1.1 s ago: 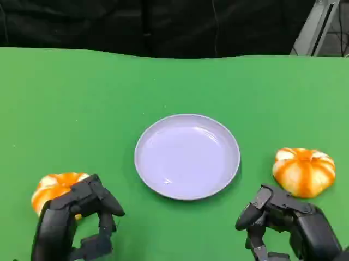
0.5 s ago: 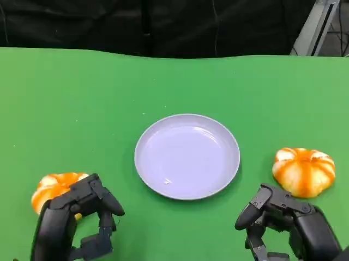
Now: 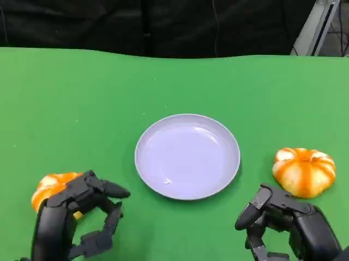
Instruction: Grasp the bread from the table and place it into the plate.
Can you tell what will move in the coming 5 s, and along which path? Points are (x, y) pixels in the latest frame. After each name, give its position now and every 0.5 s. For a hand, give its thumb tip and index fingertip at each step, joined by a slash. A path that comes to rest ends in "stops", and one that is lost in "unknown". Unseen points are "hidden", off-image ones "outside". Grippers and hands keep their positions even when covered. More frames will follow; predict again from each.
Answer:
orange striped bread: (64, 197) (64, 197) (64, 197) (66, 196) (72, 192) (78, 189) (89, 181) (110, 163) (137, 150) (164, 158) (190, 165)
hand on the left: (119, 203)/(130, 194) (107, 211)/(114, 183) (94, 220)/(98, 171) (86, 224)/(87, 163) (91, 216)/(91, 167) (96, 207)/(95, 171) (103, 198)/(104, 170) (120, 183)/(124, 155) (138, 170)/(149, 136) (149, 171)/(172, 128) (159, 171)/(195, 120)
hand on the right: (254, 225)/(236, 228) (253, 225)/(235, 228) (251, 225)/(233, 228) (250, 225)/(232, 228) (249, 225)/(231, 229) (248, 225)/(230, 229) (247, 225)/(229, 230) (246, 226)/(229, 230) (245, 225)/(228, 229) (244, 226)/(227, 230) (243, 228)/(225, 232)

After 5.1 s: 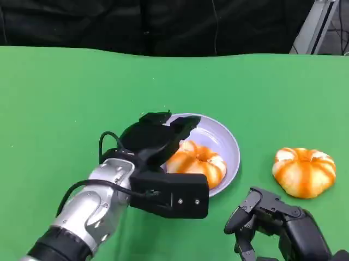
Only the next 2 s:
hand on the left: (161, 171)/(200, 118) (136, 177)/(175, 115) (126, 186)/(158, 144) (116, 195)/(142, 174) (106, 204)/(125, 203)
hand on the right: (243, 228)/(225, 232) (243, 227)/(225, 231) (246, 226)/(228, 230) (249, 226)/(232, 229) (252, 225)/(235, 229)

